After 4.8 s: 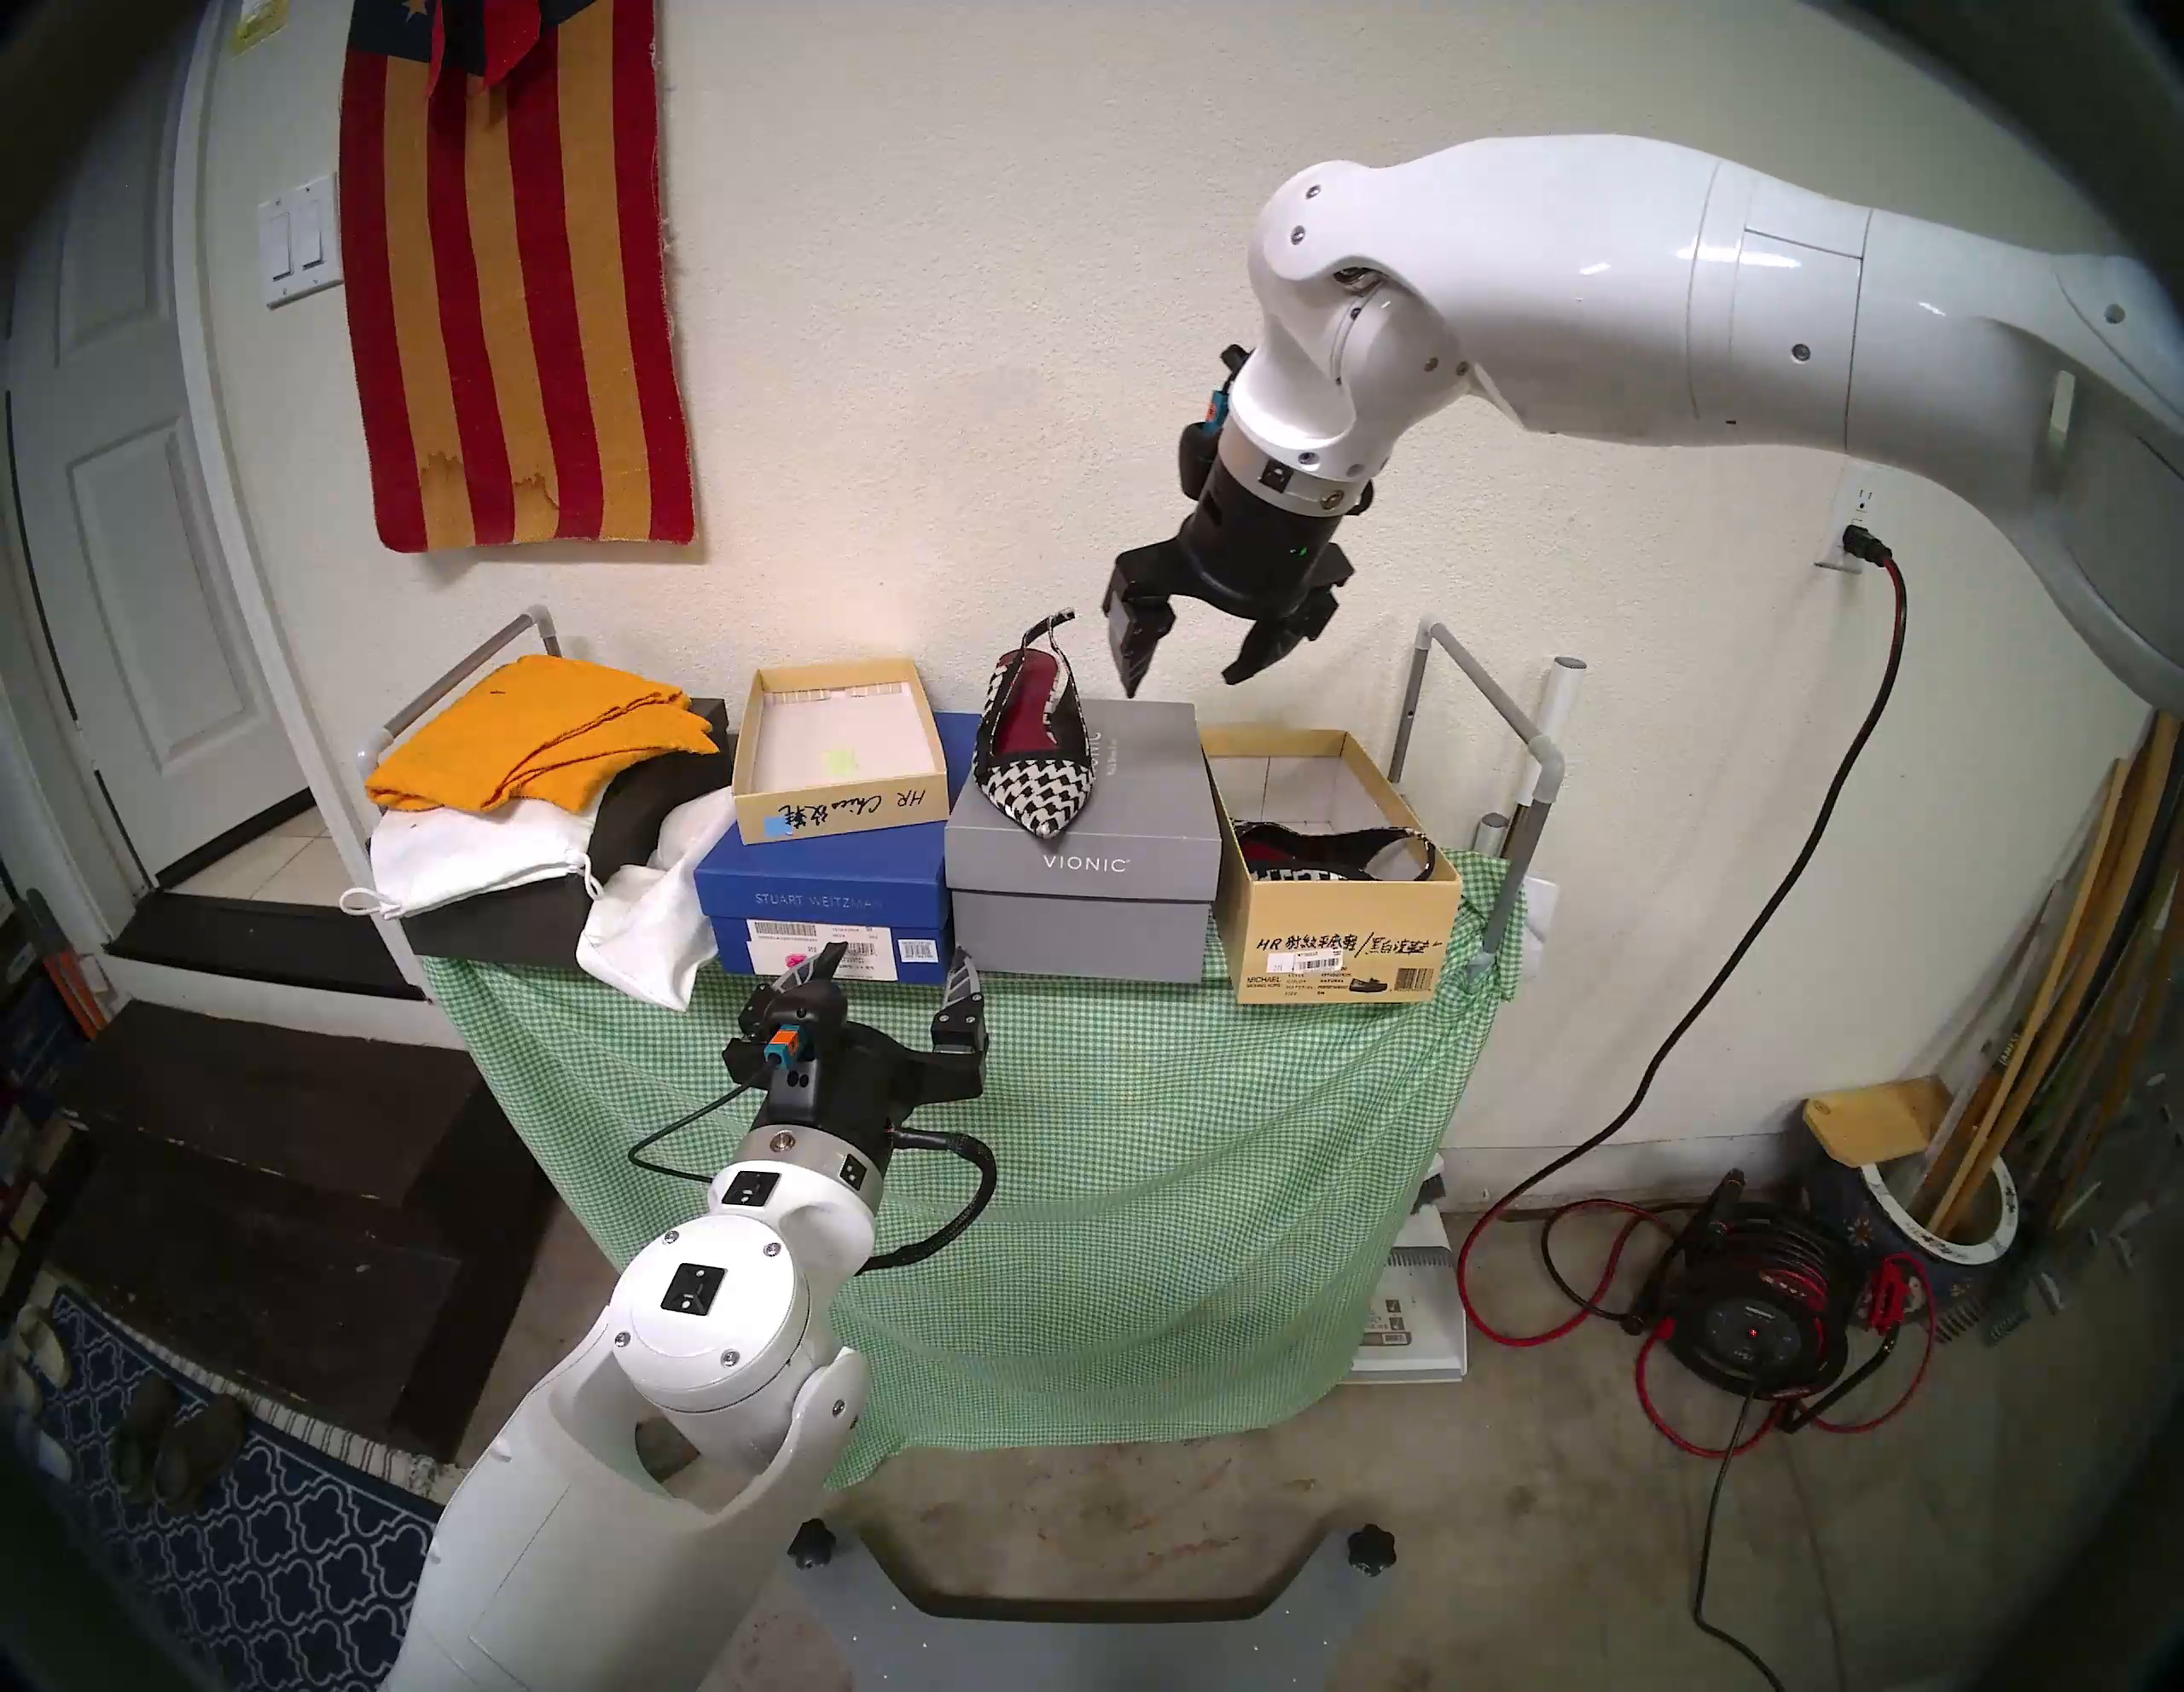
robot's right gripper: [1234, 676]/[1133, 687] [1339, 682]/[1239, 689] [1346, 734]/[1253, 736] [1344, 812]/[1256, 815] [1358, 821]/[1273, 825] [1333, 814]/[1298, 816] [1324, 813]/[1264, 819] [1324, 813]/[1269, 823] [1330, 823]/[1275, 835] [1340, 868]/[1295, 879] [1337, 884]/[1334, 885]

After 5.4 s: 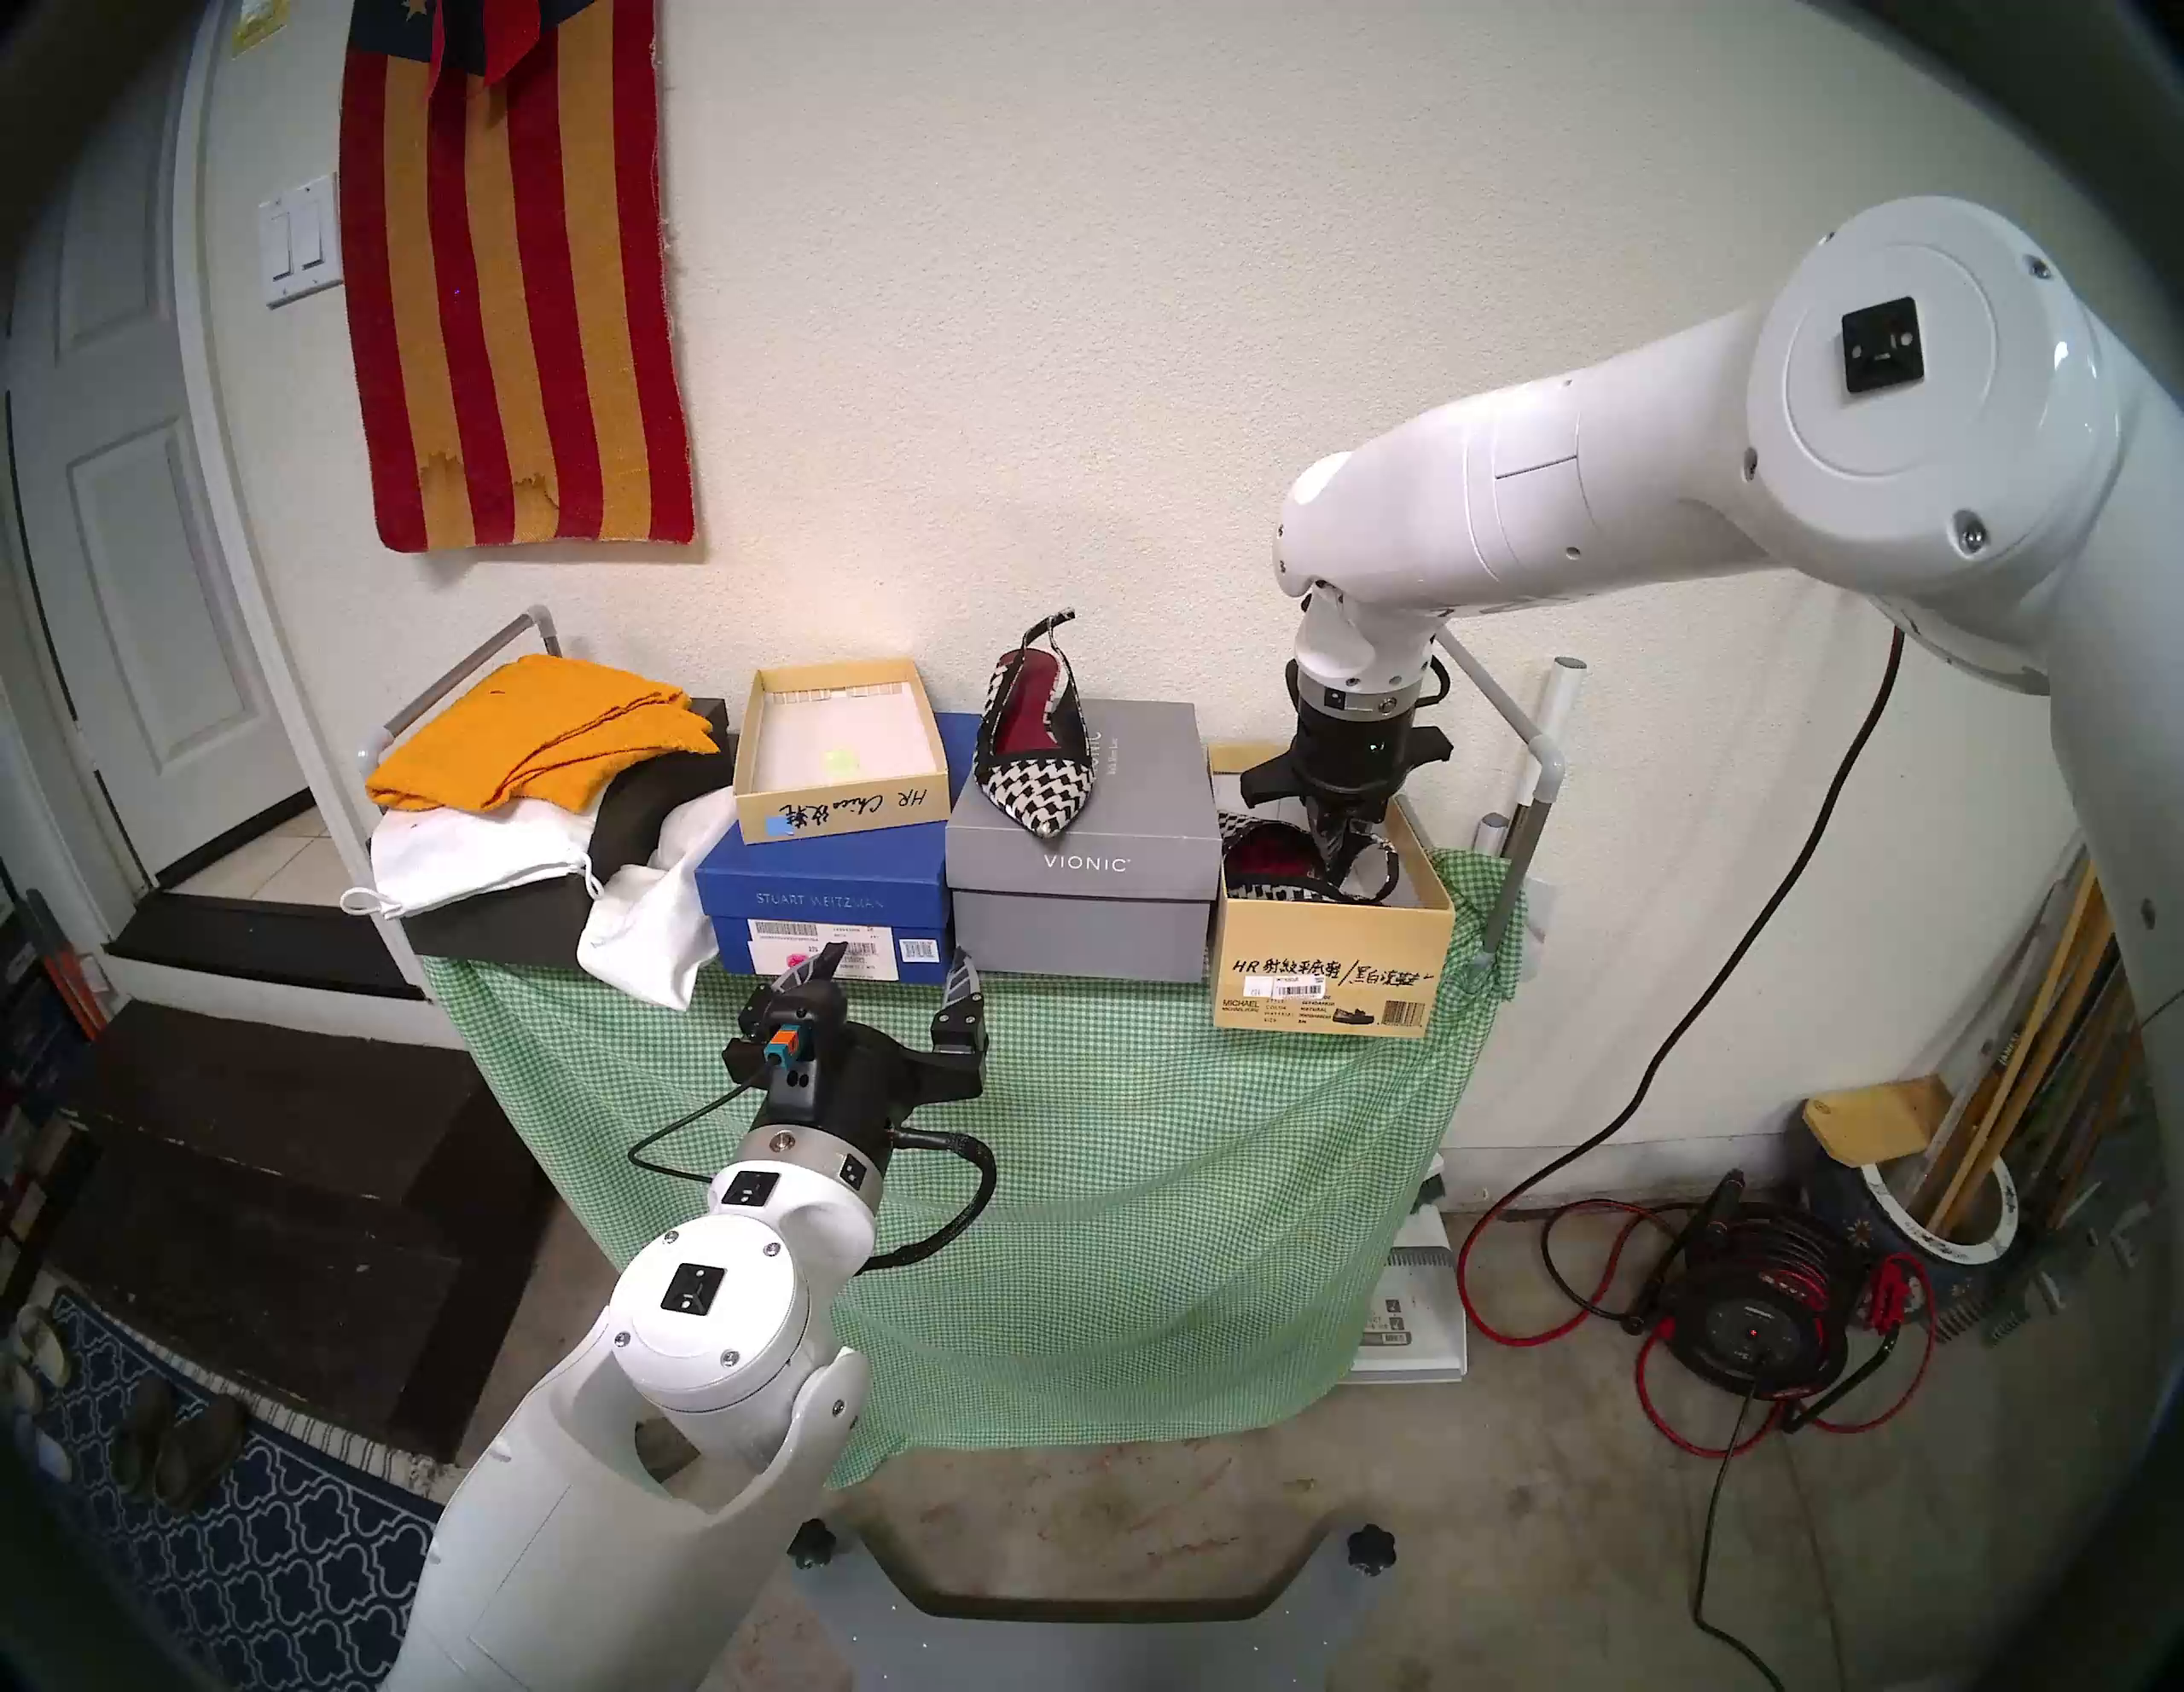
houndstooth high-heel shoe: [1307, 866] [1301, 847] [1300, 832] [1302, 818] [1312, 798] [1310, 773] [1254, 730] [1199, 687] [1158, 682] [1147, 713] [1157, 723]
open tan shoebox: [1327, 894] [1322, 874] [1319, 860] stops
robot's right gripper: [1335, 860]/[1331, 861] [1333, 843]/[1330, 843] [1323, 819]/[1320, 819] [1326, 793]/[1323, 794] [1348, 768]/[1344, 769] [1346, 731]/[1343, 732] [1306, 632]/[1302, 633] [1237, 650]/[1233, 651] [1191, 648]/[1188, 648] [1179, 682]/[1175, 682] [1184, 703]/[1180, 702]

